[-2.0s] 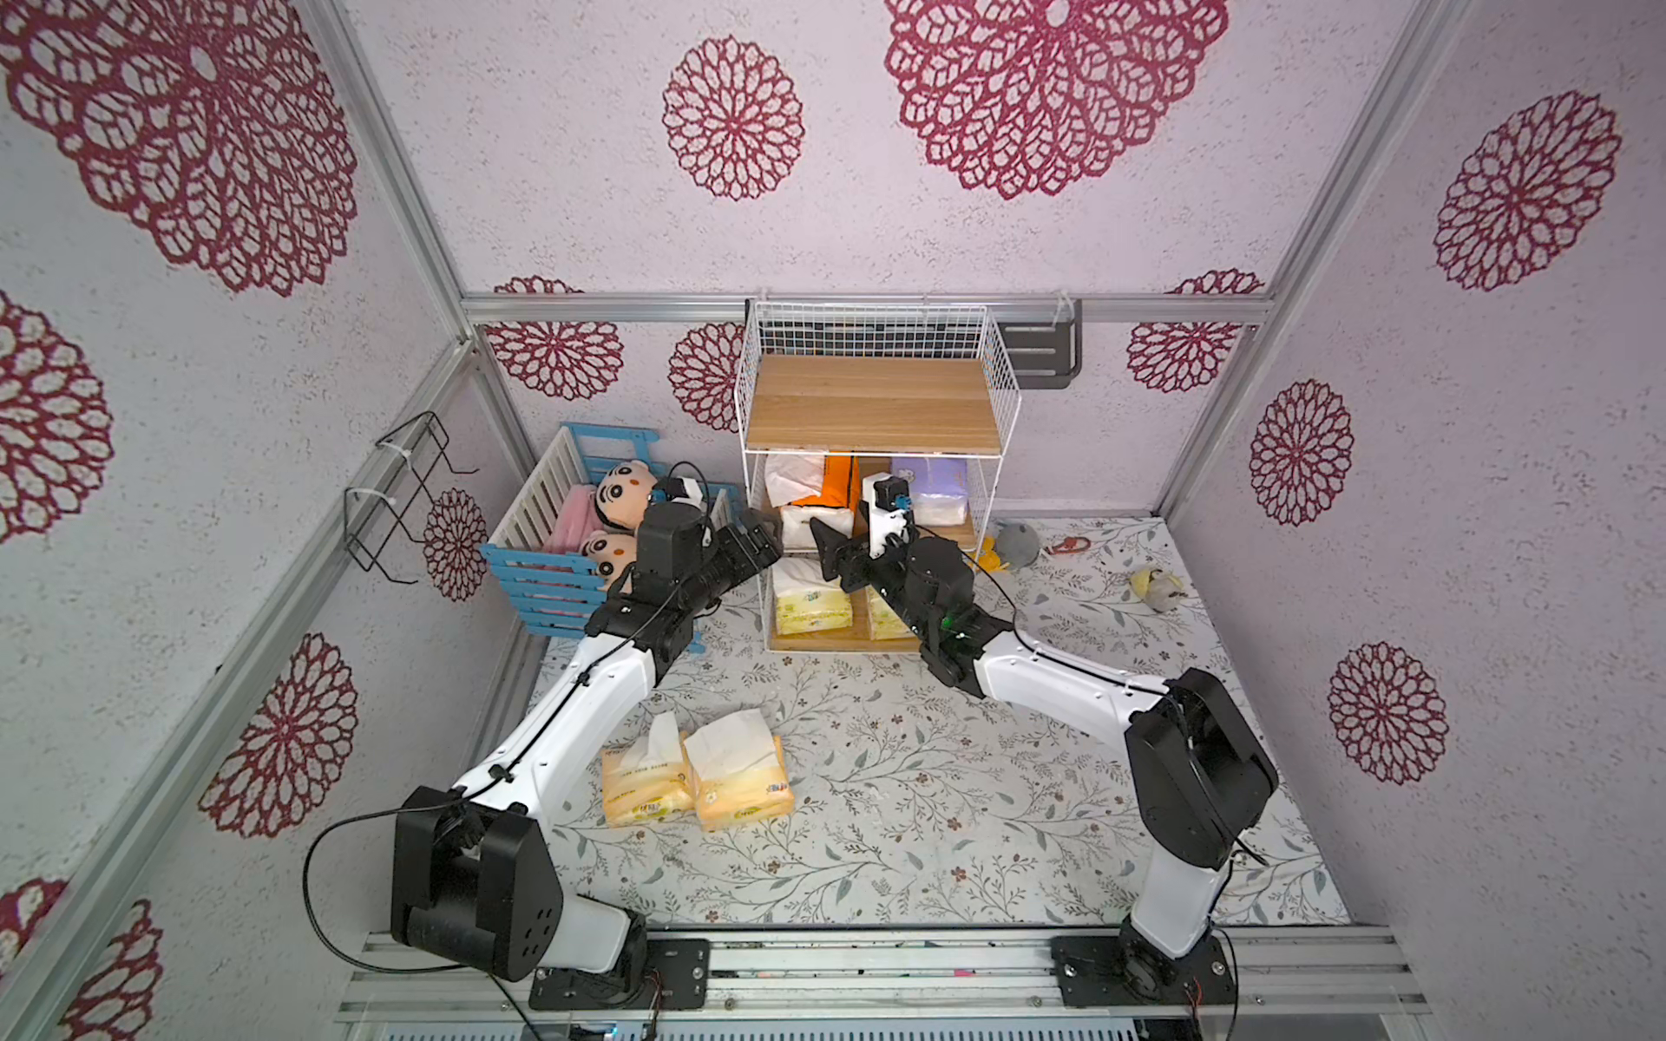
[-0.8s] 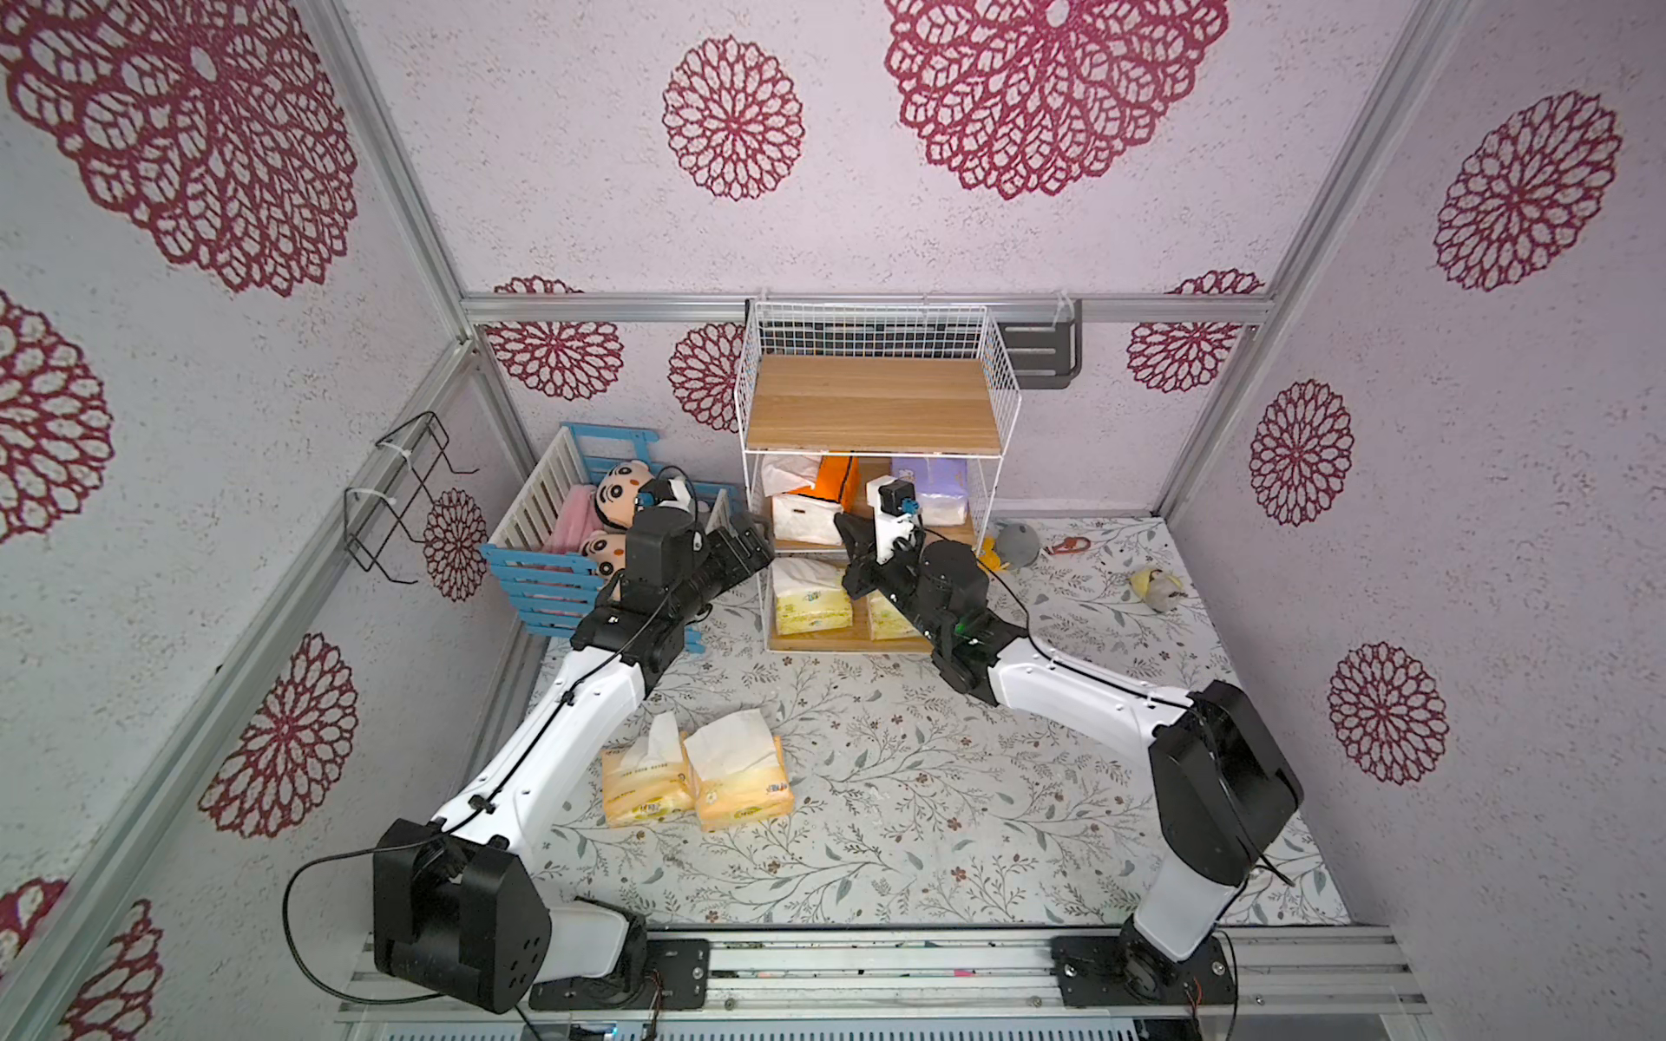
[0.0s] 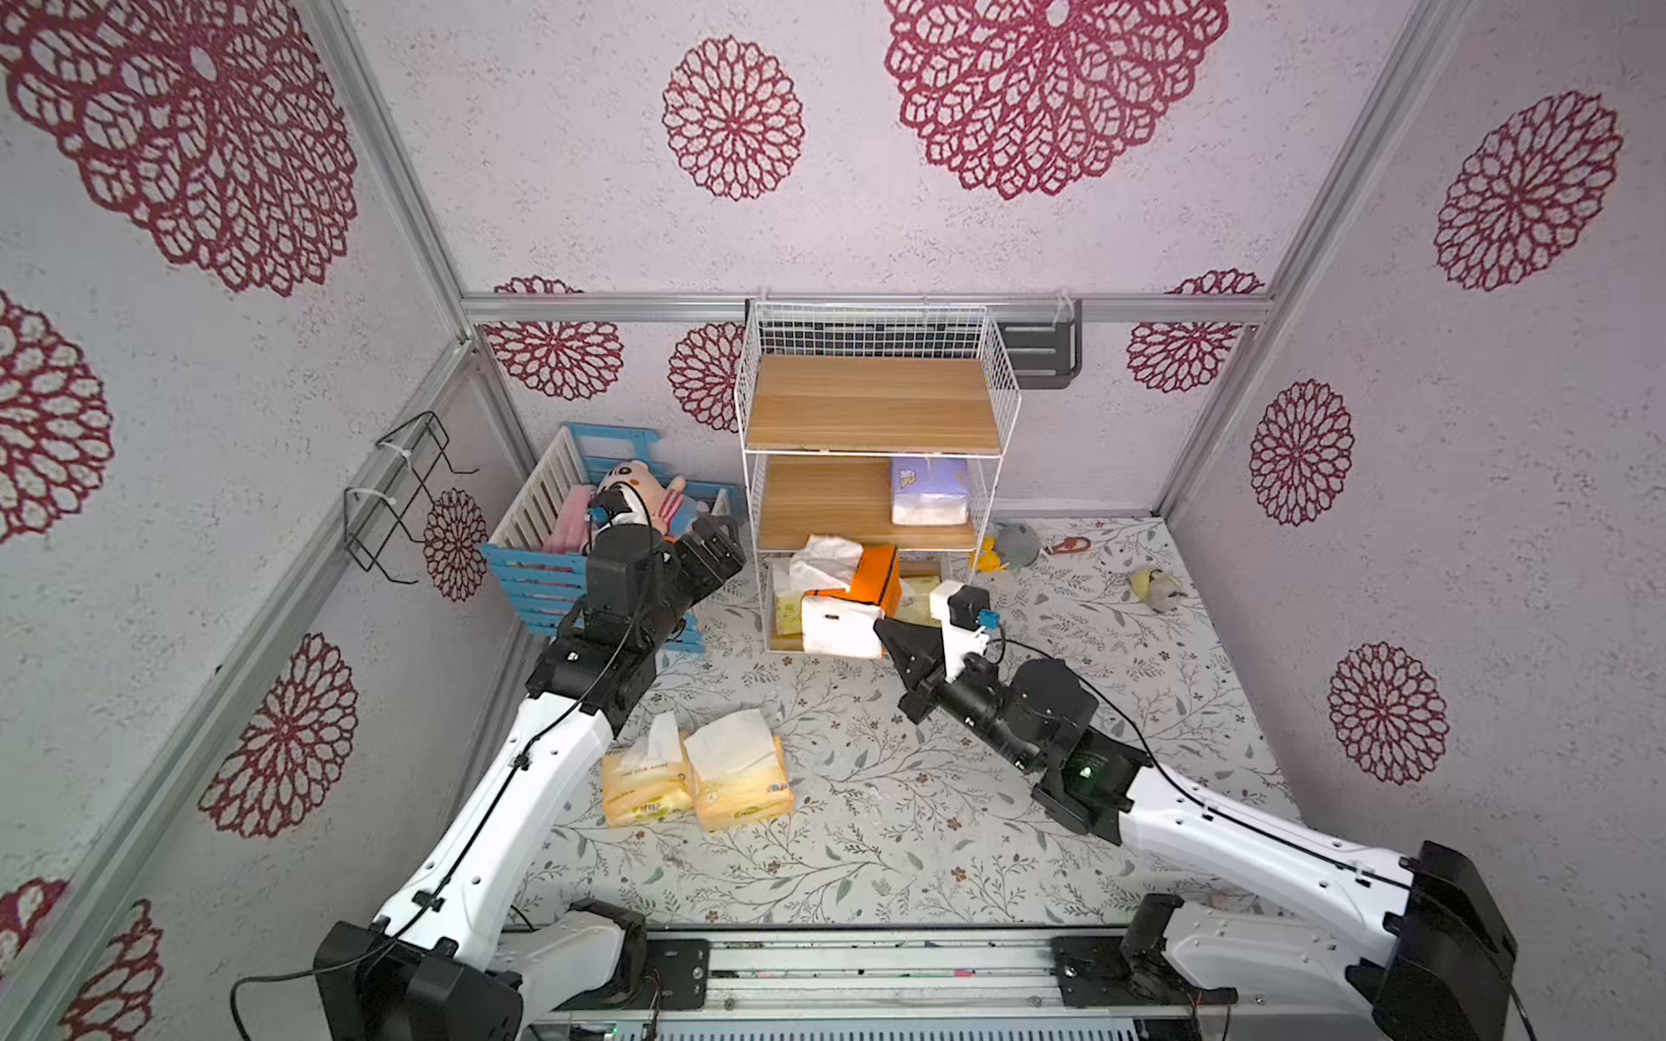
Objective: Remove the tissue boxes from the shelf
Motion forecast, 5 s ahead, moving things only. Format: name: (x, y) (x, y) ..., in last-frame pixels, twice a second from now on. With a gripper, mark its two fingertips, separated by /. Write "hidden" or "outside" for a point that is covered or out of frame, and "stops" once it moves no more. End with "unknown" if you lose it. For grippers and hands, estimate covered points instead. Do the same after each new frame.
orange tissue pack: (849, 601) (874, 767) (846, 760) (838, 757) (838, 757) (838, 757) (839, 756) stops
robot's left gripper: (679, 560)/(731, 521) (673, 569)/(727, 529) (685, 602)/(741, 564) (674, 649)/(731, 609) (665, 655)/(723, 615) (658, 663)/(717, 624) (657, 663)/(716, 624) (667, 666)/(723, 626) (723, 718)/(758, 679) (764, 721)/(796, 685) (771, 708)/(799, 679)
robot's right gripper: (877, 623)/(878, 623) (896, 705)/(897, 705) (889, 726)/(948, 703) (858, 778)/(918, 740) (839, 790)/(884, 735) (843, 780)/(883, 726) (848, 763)/(864, 742) (880, 715)/(888, 711) (879, 742)/(878, 745) stops

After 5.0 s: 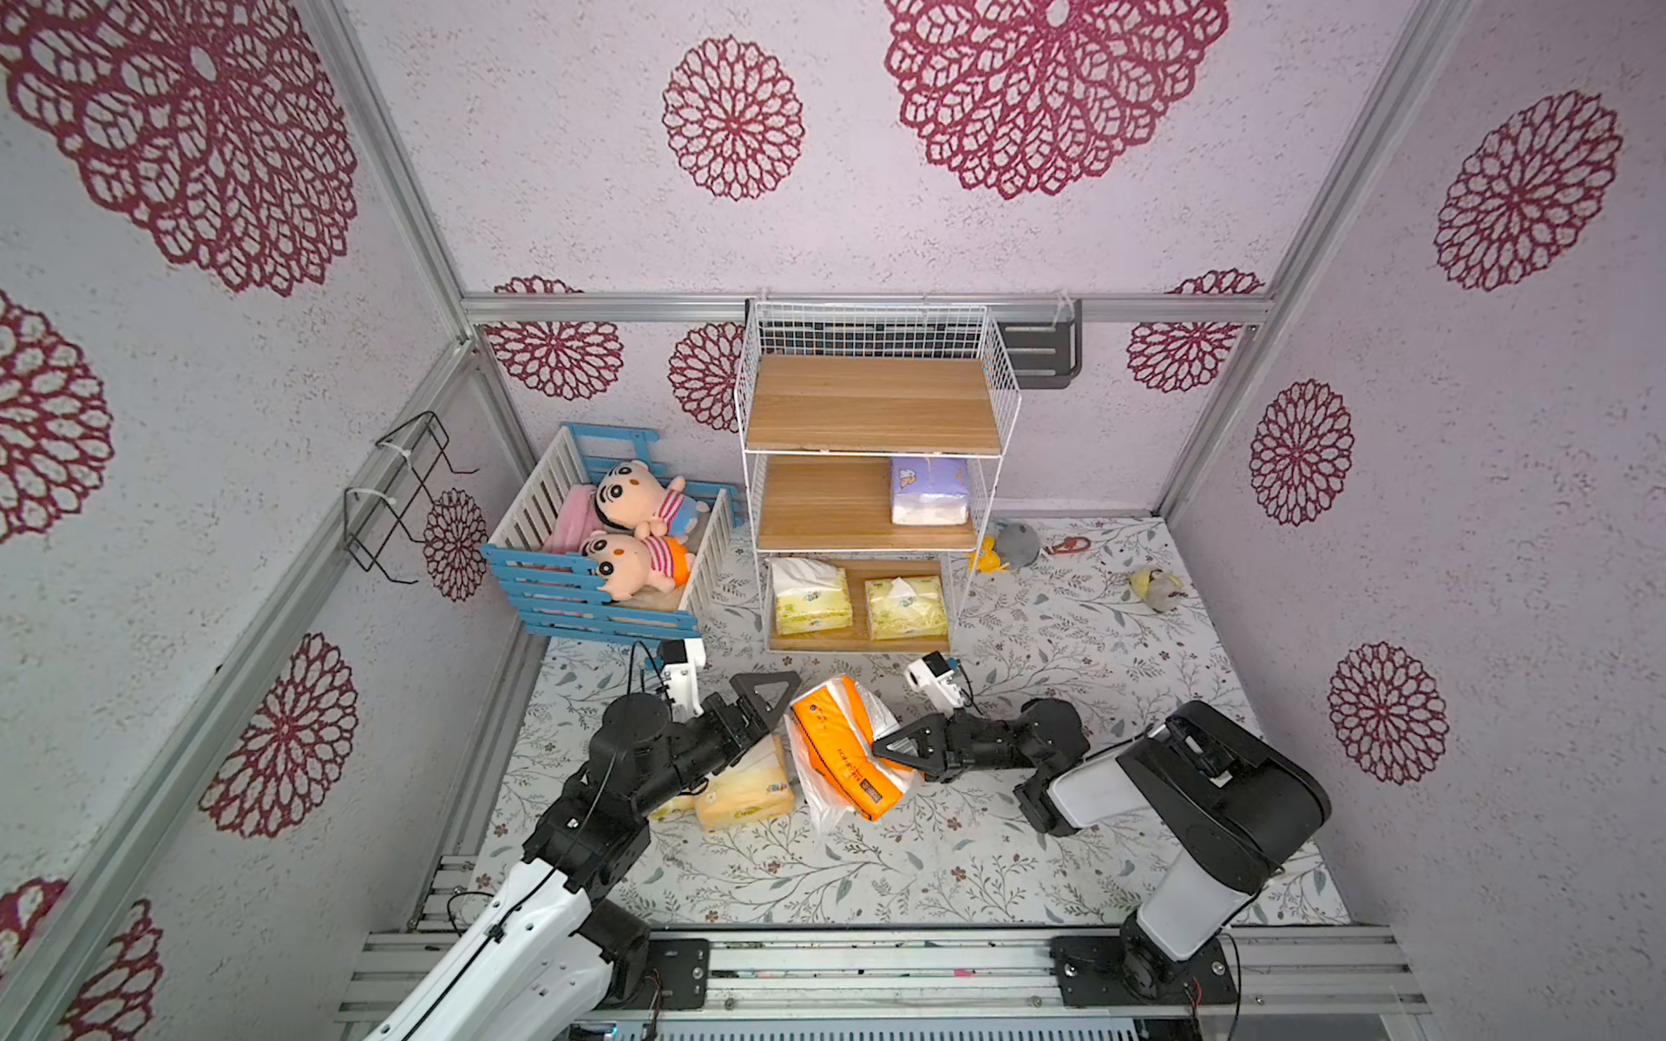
orange tissue pack: (849, 747) (846, 750) (841, 750) (848, 733) (864, 758) (882, 807) (901, 807) (900, 807) (885, 804) (832, 784) (797, 771)
robot's left gripper: (771, 708)/(799, 679) (793, 714)/(826, 688) (806, 708)/(822, 698) (808, 676)/(820, 670) (863, 723)/(879, 722) (850, 743)/(918, 754) (803, 649)/(877, 639) (714, 668)/(789, 649) (616, 685)/(689, 657) (583, 690)/(657, 658) (571, 686)/(646, 653)
robot's right gripper: (875, 749)/(873, 752) (865, 750)/(863, 753) (860, 750)/(858, 753) (858, 660)/(867, 672) (930, 662)/(977, 658) (952, 701)/(999, 688) (985, 711)/(1042, 706) (956, 826)/(992, 824) (928, 841)/(957, 843) (853, 782)/(887, 783) (820, 783)/(853, 783)

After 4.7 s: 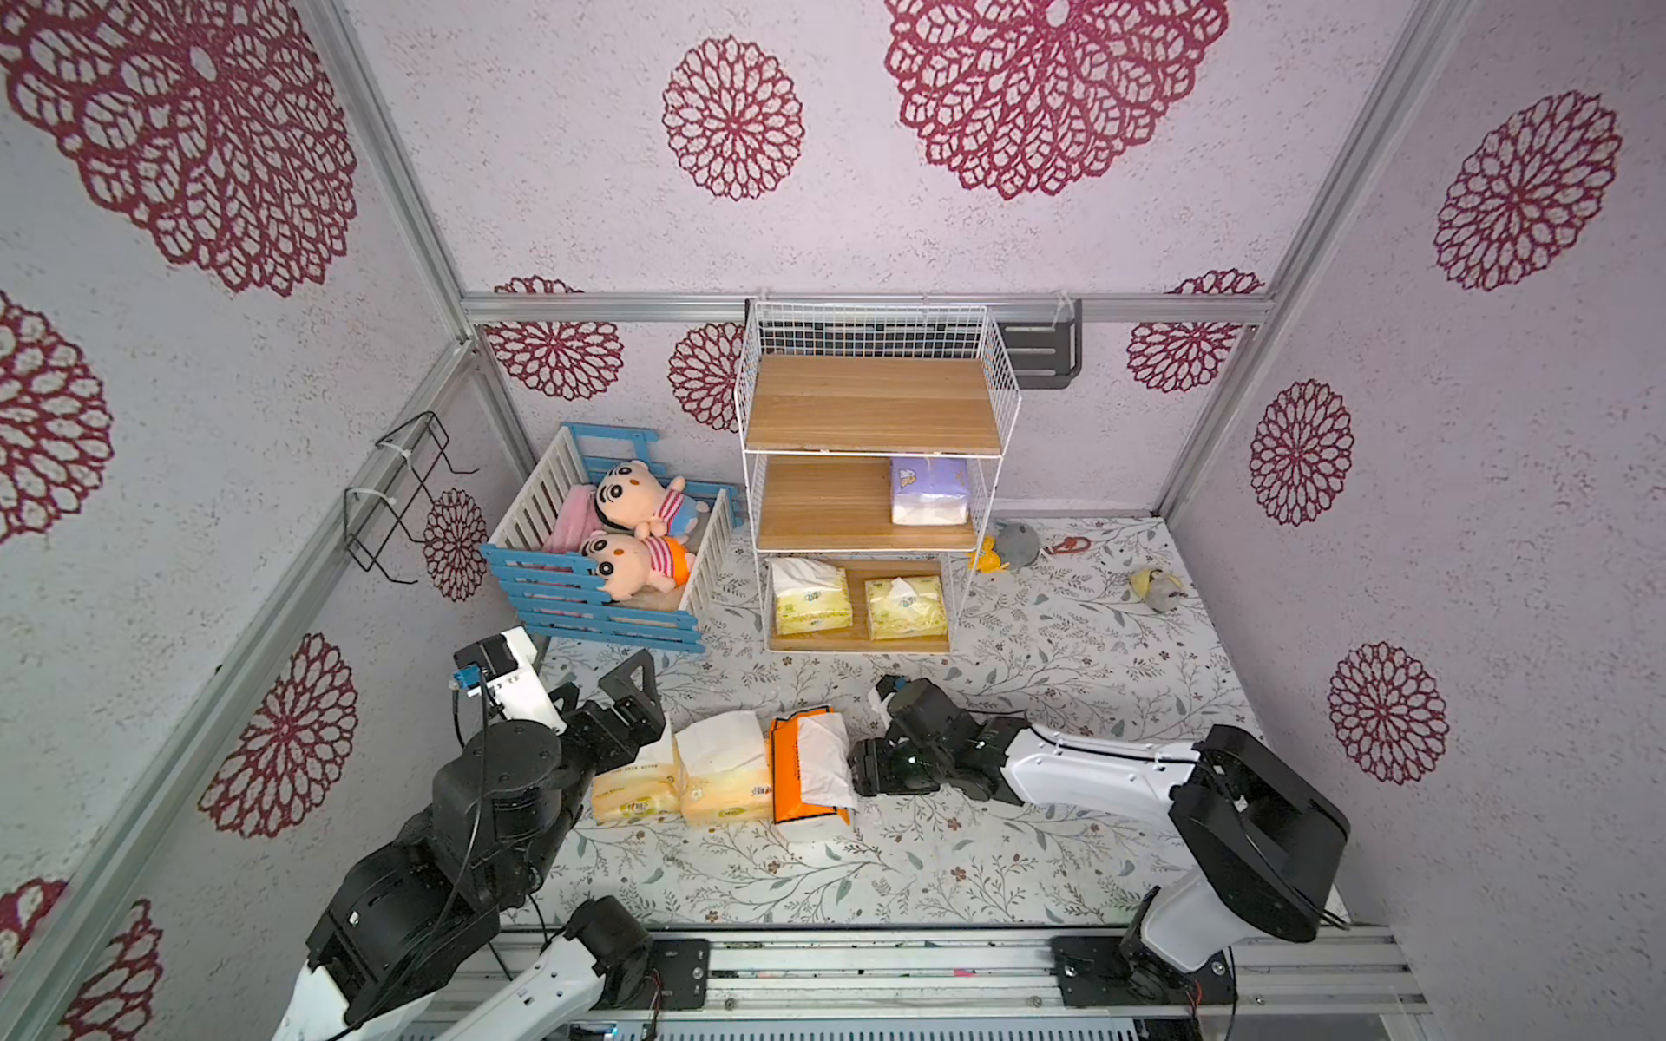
orange tissue pack: (812, 773) (783, 770) (768, 770) stops
pale orange-yellow tissue pack: (724, 770) (693, 767) (677, 765) stops
pale orange-yellow tissue pack: (635, 773) (605, 768) (588, 765) stops
robot's left gripper: (578, 687)/(653, 655) (576, 686)/(651, 653) (618, 638)/(696, 610) (666, 576)/(721, 541) (706, 528)/(754, 499) (723, 526)/(768, 500) (728, 532)/(772, 507) (733, 536)/(774, 510) (735, 540)/(776, 513) (738, 541)/(779, 514) (748, 544)/(791, 518)
robot's right gripper: (840, 777)/(873, 777) (798, 767)/(838, 767) (859, 696)/(919, 692) (901, 581)/(951, 580) (884, 530)/(936, 531) (876, 525)/(925, 525) (876, 502)/(925, 504) (888, 492)/(930, 496) (911, 496)/(912, 496) (921, 525)/(922, 525) (929, 558)/(931, 557)

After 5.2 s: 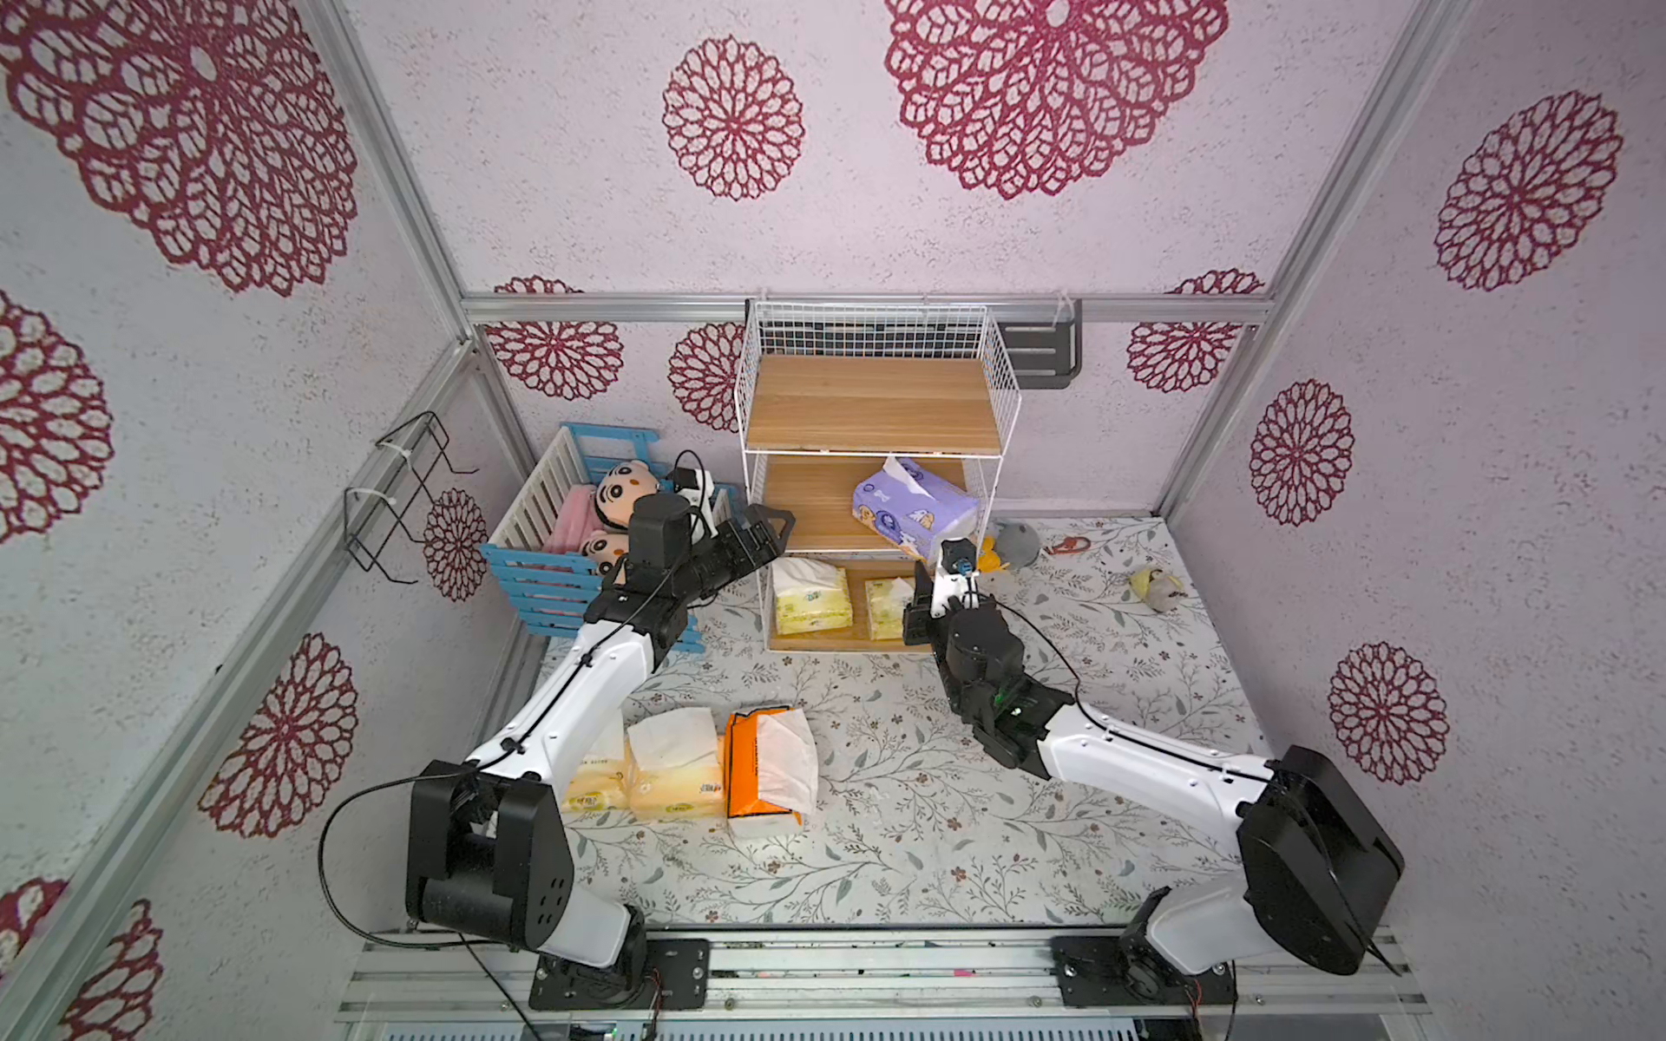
purple tissue pack: (914, 505) (916, 507) (906, 500) (902, 500) (919, 545) (915, 689) (901, 803) (870, 818) (850, 827) stops
robot's left gripper: (749, 544)/(792, 517) (752, 548)/(797, 521) (753, 549)/(800, 522) (754, 551)/(802, 525) (735, 544)/(786, 515) (676, 549)/(731, 513) (693, 569)/(751, 535) (686, 584)/(748, 549) (615, 629)/(681, 588) (591, 671)/(658, 627) (591, 671)/(658, 628)
robot's right gripper: (918, 564)/(939, 561) (908, 549)/(959, 542) (902, 538)/(940, 533) (915, 532)/(916, 532) (945, 582)/(946, 582) (938, 695)/(939, 694) (940, 745)/(941, 744) (901, 735)/(960, 716) (842, 855)/(890, 789) (843, 852)/(874, 783) (838, 852)/(865, 791)

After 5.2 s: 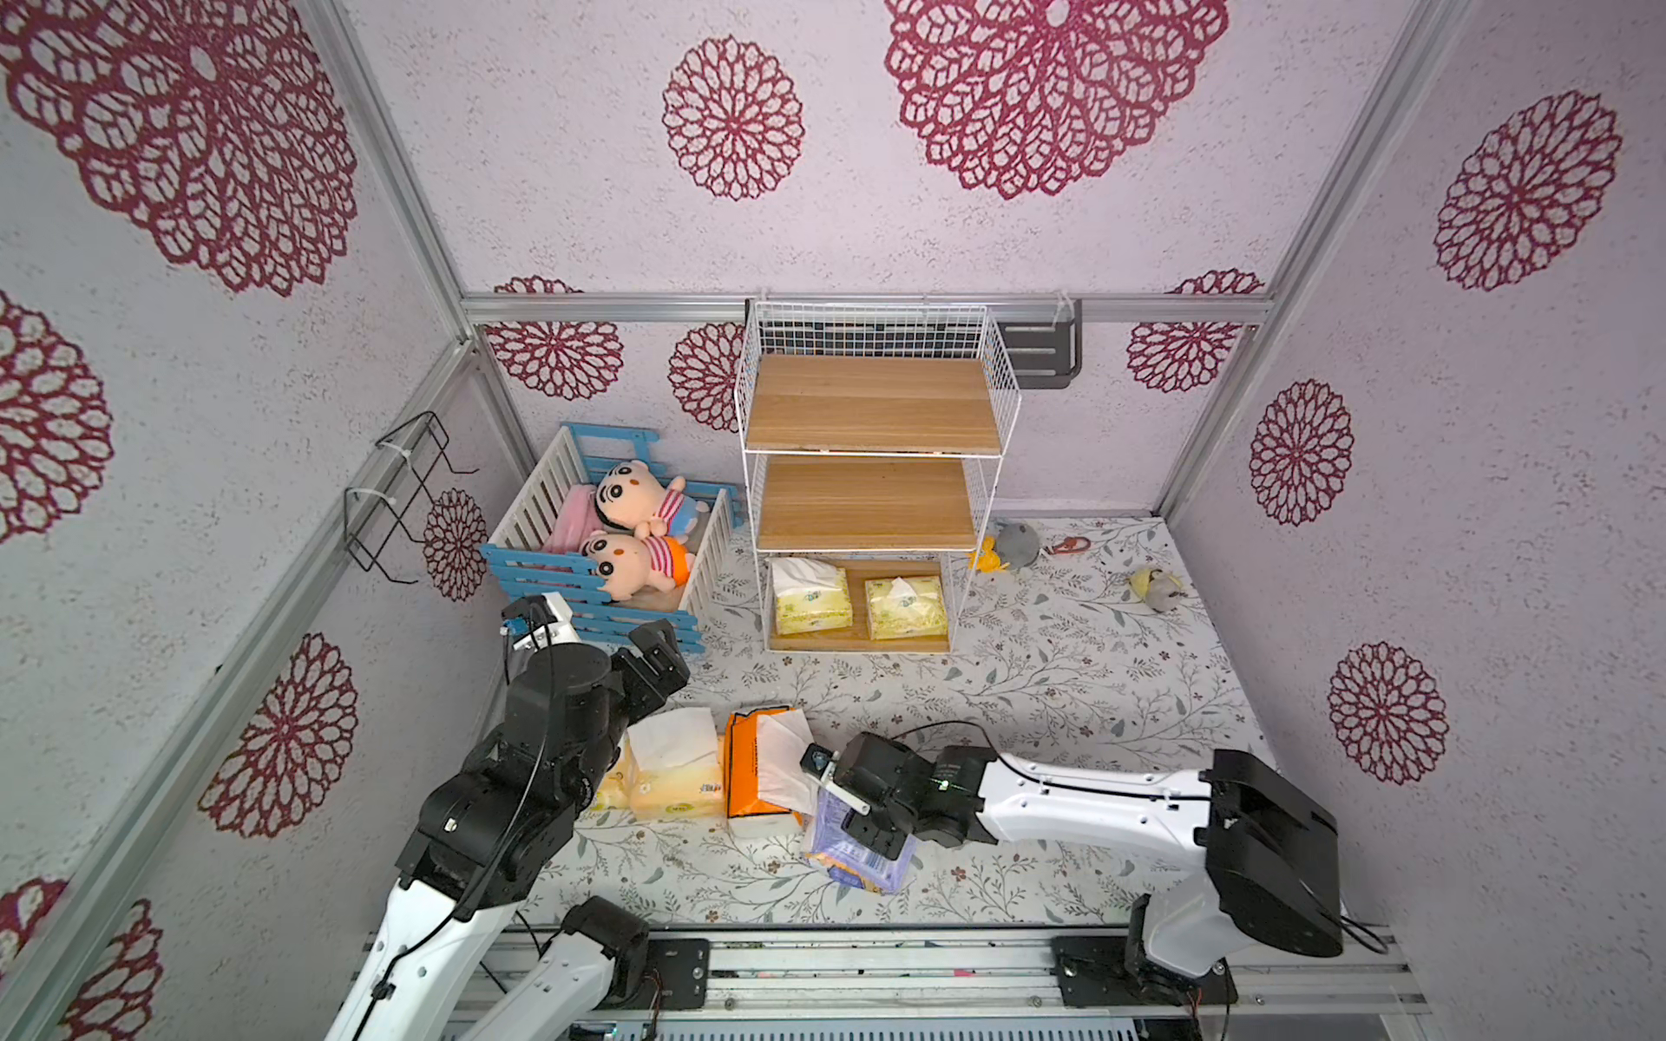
purple tissue pack: (862, 838) (862, 837) (862, 835) (862, 832) (901, 735) (929, 704) (918, 751) (893, 778) (893, 778) (889, 778) (871, 777)
robot's left gripper: (602, 668)/(669, 625) (632, 663)/(696, 623) (633, 665)/(697, 626) (627, 666)/(691, 627) (630, 661)/(693, 622) (616, 667)/(678, 626) (610, 672)/(672, 631) (608, 679)/(670, 638) (661, 693)/(721, 654) (678, 684)/(736, 647) (674, 681)/(731, 644)
robot's right gripper: (854, 824)/(870, 791) (865, 778)/(890, 741) (878, 823)/(901, 789) (880, 820)/(883, 816) (921, 704)/(923, 702) (948, 724)/(949, 723) (894, 761)/(963, 736) (950, 666)/(1012, 669) (943, 765)/(993, 771) (925, 774)/(965, 781) (891, 801)/(928, 808)

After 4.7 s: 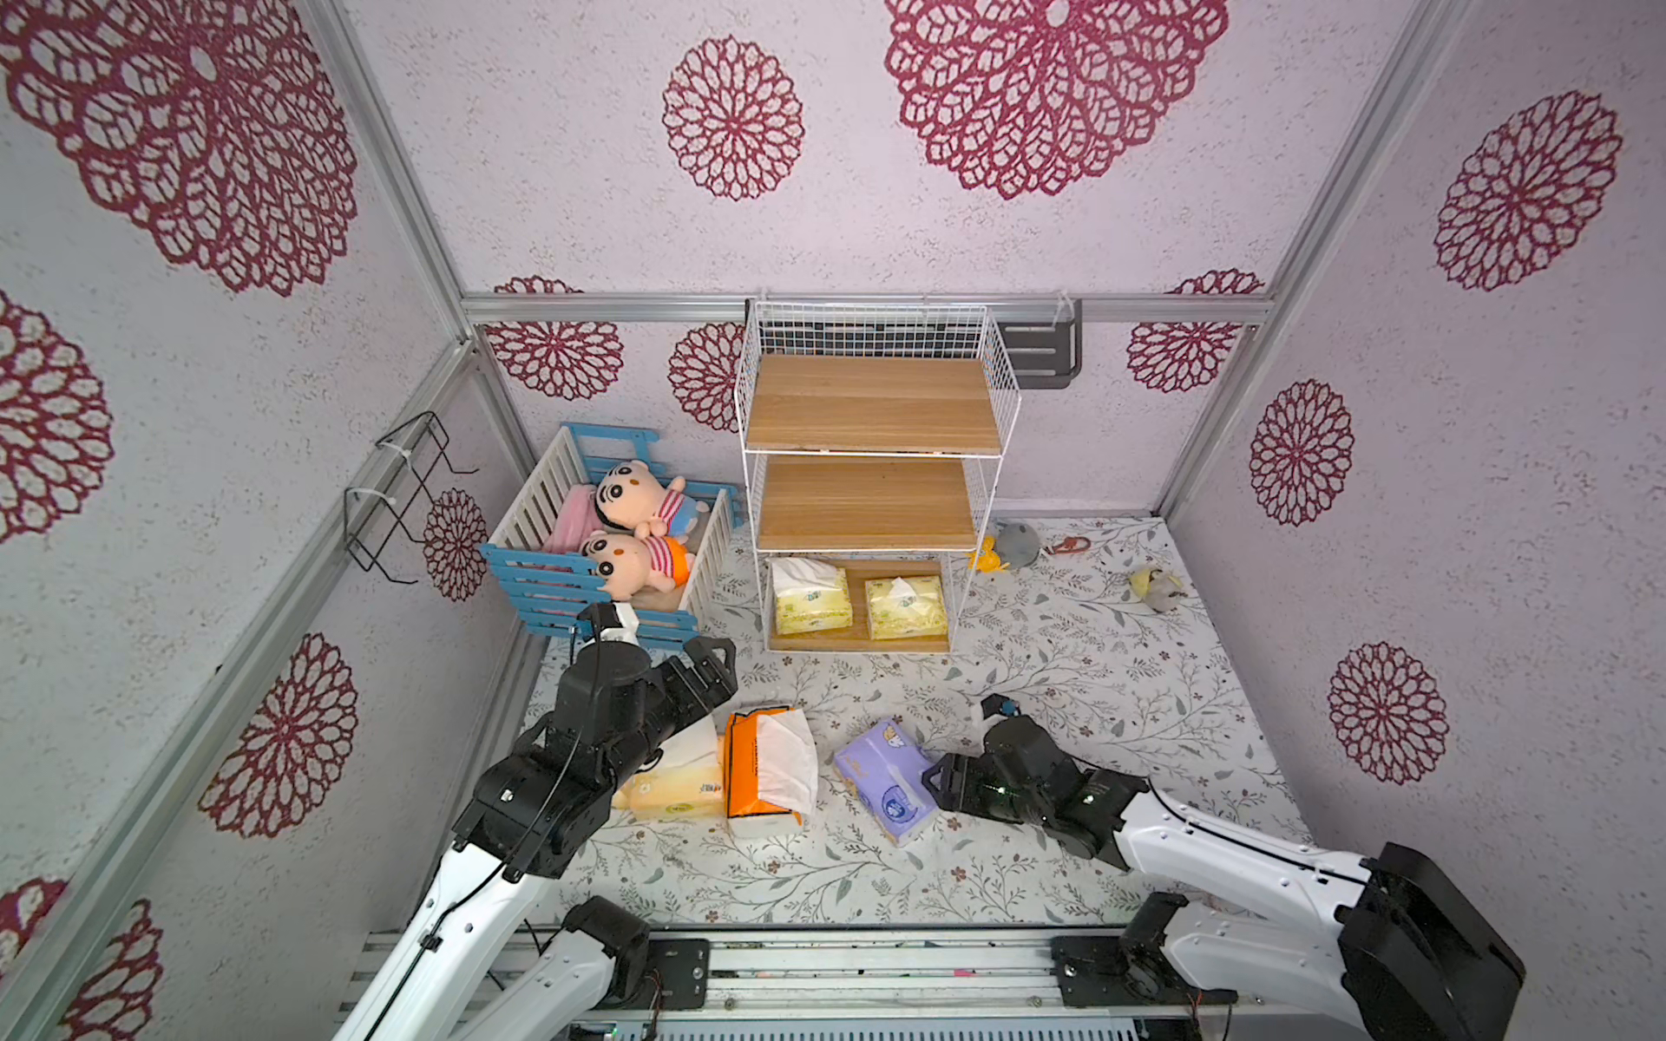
robot's left gripper: (674, 683)/(732, 646) (672, 680)/(730, 643) (664, 669)/(726, 634) (683, 631)/(745, 596) (684, 628)/(744, 595) (692, 621)/(751, 591) (697, 607)/(756, 579) (693, 618)/(753, 592) (686, 636)/(747, 613) (678, 643)/(741, 620) (676, 646)/(738, 623)
robot's right gripper: (923, 780)/(960, 789) (869, 797)/(906, 803) (892, 723)/(947, 733) (895, 687)/(944, 690) (896, 710)/(933, 719) (871, 715)/(908, 725) (857, 633)/(886, 640) (867, 607)/(902, 618) (861, 614)/(906, 626) (873, 612)/(910, 622) (898, 618)/(898, 618)

